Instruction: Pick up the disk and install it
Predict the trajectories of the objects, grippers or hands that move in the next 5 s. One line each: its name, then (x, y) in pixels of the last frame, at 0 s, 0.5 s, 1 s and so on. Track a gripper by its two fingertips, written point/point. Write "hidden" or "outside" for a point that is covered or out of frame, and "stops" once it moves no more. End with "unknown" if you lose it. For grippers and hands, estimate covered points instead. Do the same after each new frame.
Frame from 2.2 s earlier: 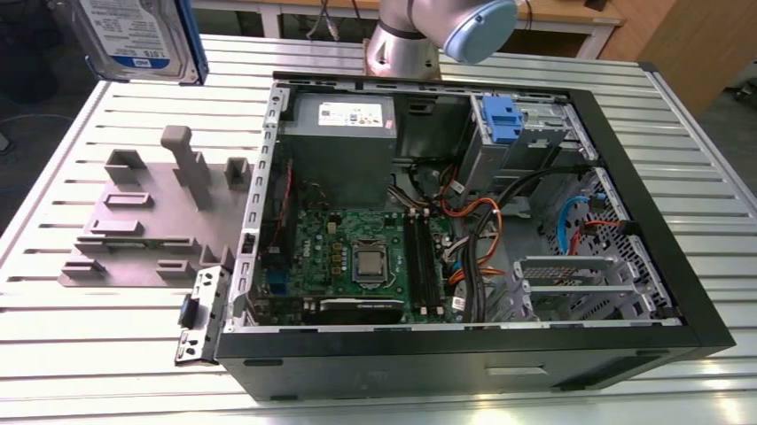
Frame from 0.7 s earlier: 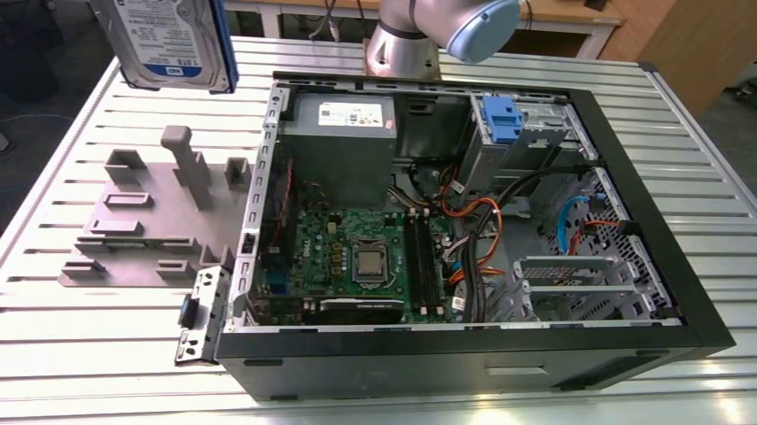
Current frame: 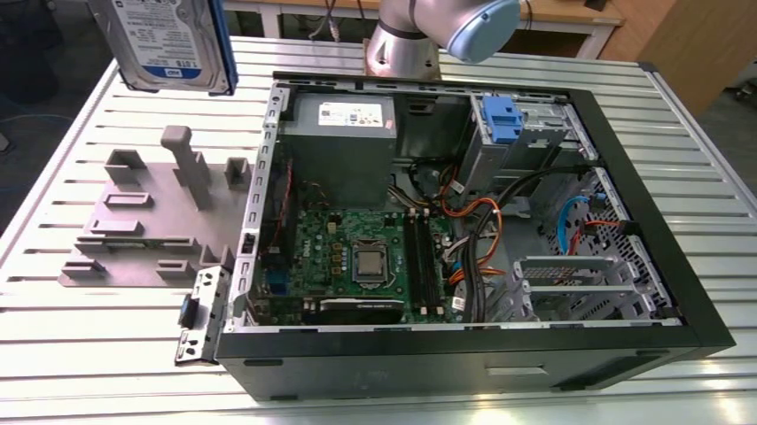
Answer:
hard disk in blue caddy: (161, 14) (160, 17) (160, 20) (161, 22) (162, 24) (163, 27) (164, 29) (169, 32) (174, 35) (184, 36) (195, 37)
gripper: outside outside outside outside outside outside outside outside outside outside/(120, 1) outside/(133, 2)

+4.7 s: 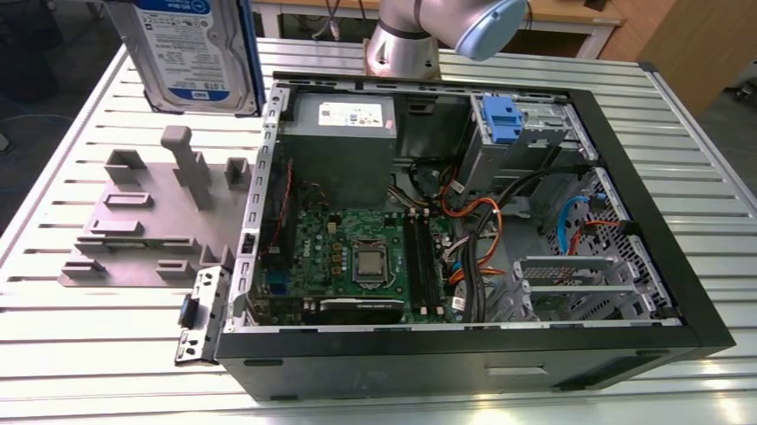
hard disk in blue caddy: (188, 37) (199, 37) (210, 37) (221, 37) (231, 37) (241, 37) (251, 37) (255, 37) (259, 37) stops
gripper: outside/(125, 1) outside/(138, 2) outside/(149, 3) outside/(163, 4) outside/(176, 4) outside/(188, 5) outside/(199, 6) outside/(209, 7) stops

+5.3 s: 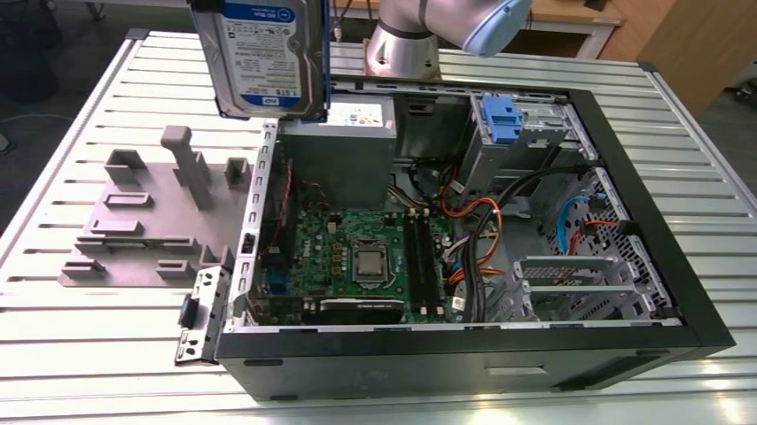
hard disk in blue caddy: (264, 40) (262, 43) (265, 45) (273, 47) (281, 48) (289, 50) (300, 50) (311, 51) (322, 52) (330, 53) (338, 53)
gripper: outside/(212, 10) outside/(211, 14) (220, 1)/(211, 17) (225, 3)/(217, 19) (235, 4)/(227, 20) (247, 5)/(240, 21) (259, 6)/(253, 23) (271, 7)/(265, 23) (282, 8)/(276, 24) (291, 9)/(287, 25) (301, 9)/(296, 26)

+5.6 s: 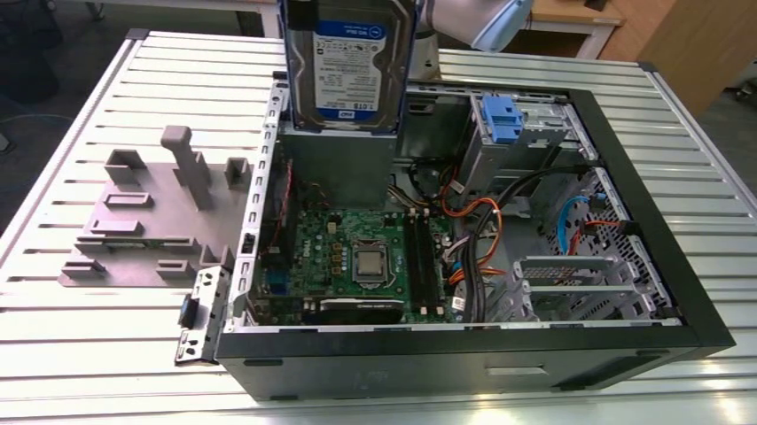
hard disk in blue caddy: (348, 54) (350, 57) (352, 60) (356, 63) (360, 67) (364, 70) (371, 72) (380, 74) (386, 76) (390, 77) (393, 78)
gripper: (309, 10)/(305, 27) (311, 12)/(307, 29) (312, 16)/(308, 33) (312, 20)/(309, 37) (314, 24)/(311, 41) (321, 26)/(318, 43) (331, 28)/(328, 45) (340, 29)/(338, 47) (347, 31)/(345, 49) stops

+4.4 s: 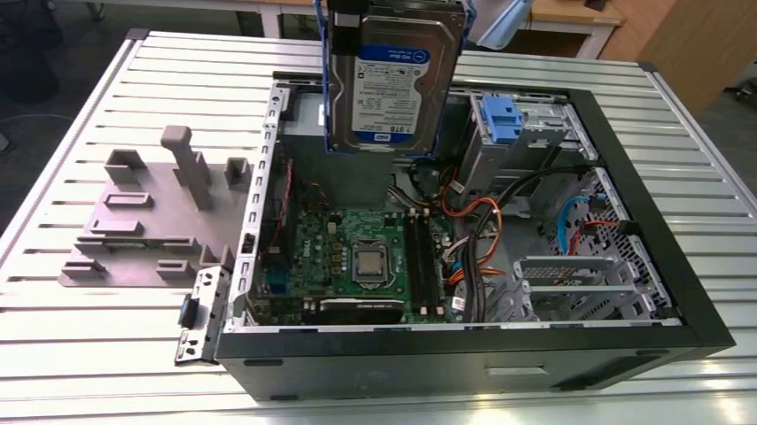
hard disk in blue caddy: (389, 77) (393, 78) (396, 79) (400, 80) (403, 81) (410, 83) (418, 85) (425, 86) (434, 87) (441, 89) (446, 90)
gripper: (349, 33)/(348, 51) (350, 35)/(348, 53) (351, 35)/(350, 54) (356, 36)/(354, 55) (361, 38)/(360, 57) (368, 40)/(367, 59) (375, 43)/(374, 62) (382, 45)/(382, 64) (395, 46)/(395, 64) (405, 47)/(405, 65) (412, 46)/(412, 65)

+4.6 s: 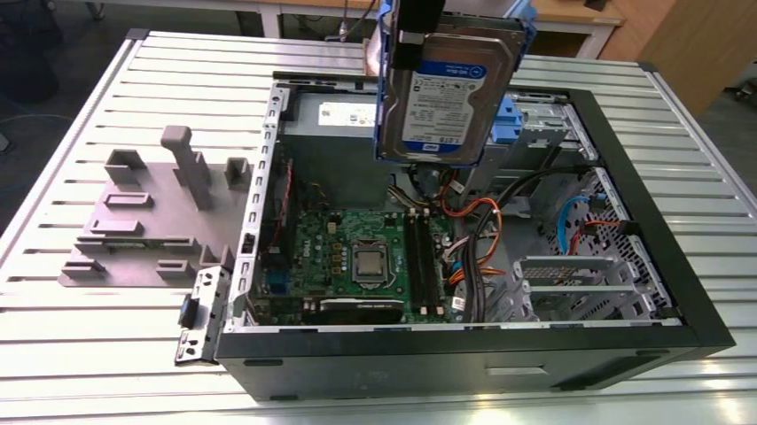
hard disk in blue caddy: (442, 90) (447, 90) (450, 90) (450, 90) (450, 92) (452, 96) (453, 100) (455, 106) (456, 112) (457, 117) (459, 122)
gripper: (407, 47)/(407, 65) (412, 46)/(413, 65) (413, 46)/(414, 65) (413, 46)/(414, 65) (414, 48)/(414, 67) (414, 52)/(414, 71) (415, 57)/(415, 77) (415, 62)/(416, 82) (416, 67)/(417, 88) (417, 72)/(417, 93) (418, 77)/(418, 98)

